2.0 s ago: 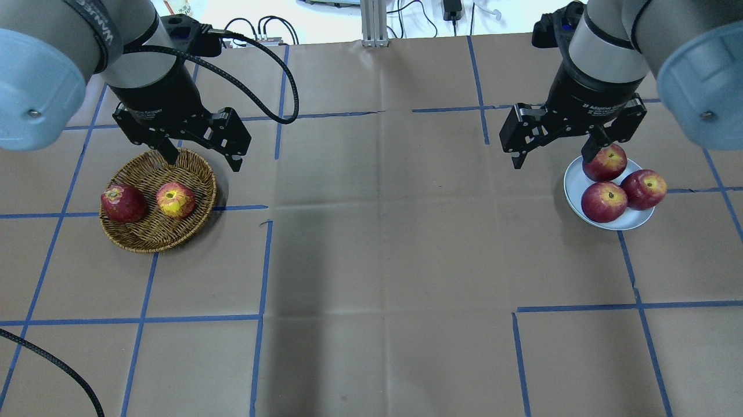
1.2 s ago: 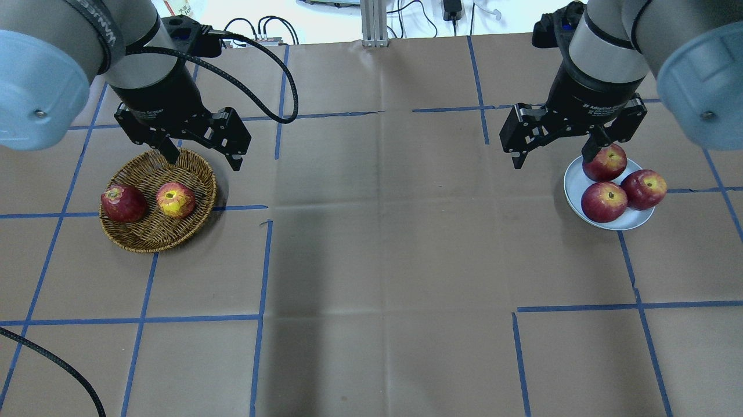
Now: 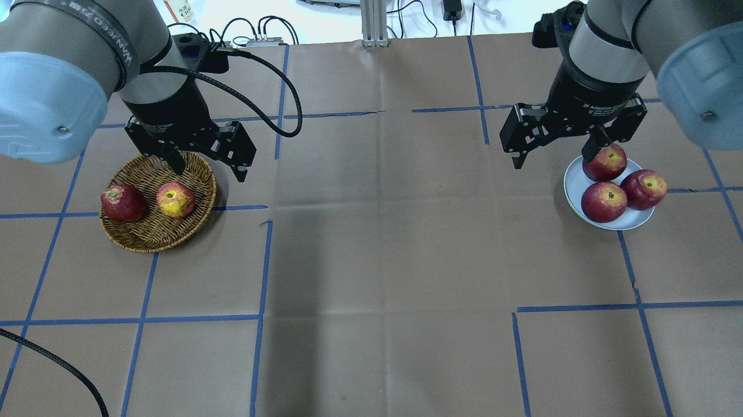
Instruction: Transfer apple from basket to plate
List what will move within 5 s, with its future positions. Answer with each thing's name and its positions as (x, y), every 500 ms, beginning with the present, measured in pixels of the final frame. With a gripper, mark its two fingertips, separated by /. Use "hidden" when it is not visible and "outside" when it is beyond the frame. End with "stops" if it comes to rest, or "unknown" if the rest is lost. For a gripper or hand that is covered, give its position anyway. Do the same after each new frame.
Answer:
red-yellow apple: (175, 199) (175, 199) (175, 199) (175, 199) (175, 199) (185, 191) (195, 182) (249, 182) (325, 185) (376, 188) (380, 188)
robot's left gripper: (186, 171)/(242, 177) (172, 176)/(220, 183) (165, 184)/(205, 194) (155, 192)/(191, 202) (160, 194)/(194, 204) (167, 197)/(193, 204) (176, 184)/(197, 190) (257, 176)/(281, 180) (343, 186)/(367, 188) (366, 189)/(389, 191) (365, 189)/(393, 191)

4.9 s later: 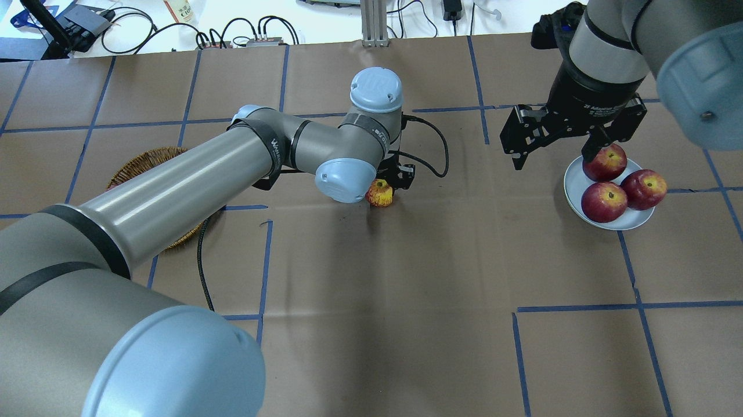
robot's left gripper: (367, 189)/(391, 191) (360, 182)/(400, 185) (314, 138)/(361, 143) (215, 118)/(270, 127) (160, 112)/(215, 121) (164, 120)/(217, 129) (167, 138)/(221, 147) (166, 131)/(220, 141) (164, 124)/(219, 134) stops
robot's right gripper: (519, 163)/(583, 157) (519, 163)/(583, 157) (519, 163)/(583, 157) (516, 161)/(580, 155) (468, 154)/(531, 151) (394, 152)/(448, 153) (357, 162)/(403, 164) (355, 170)/(397, 171) (363, 179)/(403, 179) (366, 185)/(403, 184) (371, 178)/(396, 178)

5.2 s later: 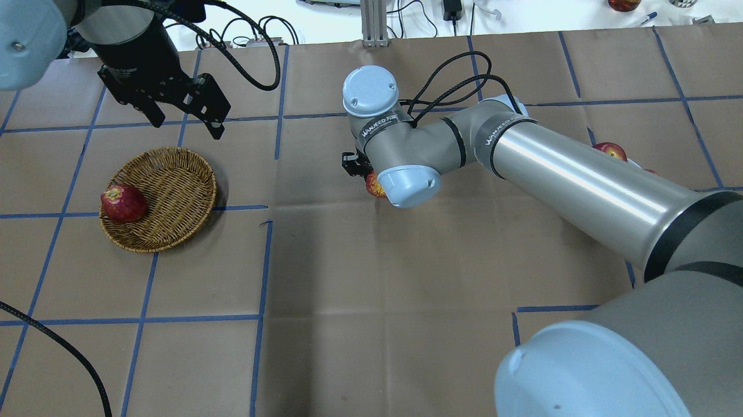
red-yellow apple: (381, 181) (460, 154) (538, 127) (604, 135) (651, 149) (644, 170) (637, 173) (633, 170) stops
robot's right gripper: (370, 170)/(396, 170) (400, 144)/(431, 143) (516, 127)/(548, 121) (618, 134)/(649, 128) (629, 162)/(657, 156) (624, 173)/(650, 168) (622, 173)/(651, 167) (628, 149)/(674, 138) (625, 120)/(677, 108) (564, 138)/(628, 133) (524, 153)/(590, 148)

